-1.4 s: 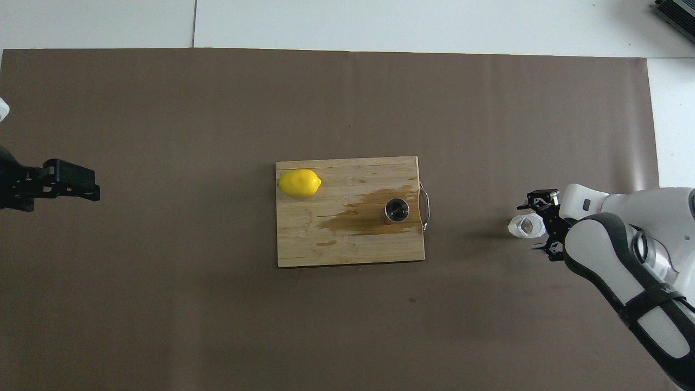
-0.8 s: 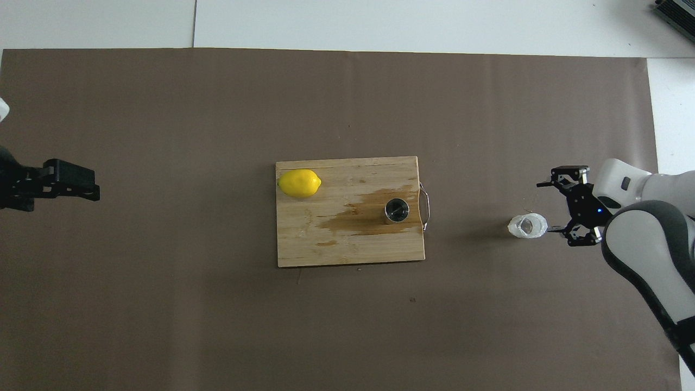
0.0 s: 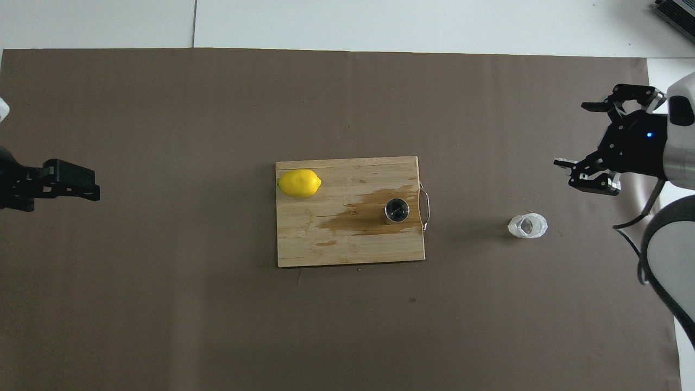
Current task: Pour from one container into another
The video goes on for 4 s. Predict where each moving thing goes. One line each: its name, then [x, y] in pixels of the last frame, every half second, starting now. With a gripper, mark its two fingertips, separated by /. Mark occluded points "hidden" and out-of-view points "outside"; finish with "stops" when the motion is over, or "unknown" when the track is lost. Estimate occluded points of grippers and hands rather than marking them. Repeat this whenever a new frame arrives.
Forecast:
robot's right gripper: [584, 108]/[559, 161] [608, 111]/[557, 145] [655, 122]/[590, 127] [651, 170]/[589, 165] [651, 186]/[591, 178] [650, 186]/[591, 178] [644, 193]/[585, 186] [639, 197]/[581, 191] [639, 195]/[581, 190]

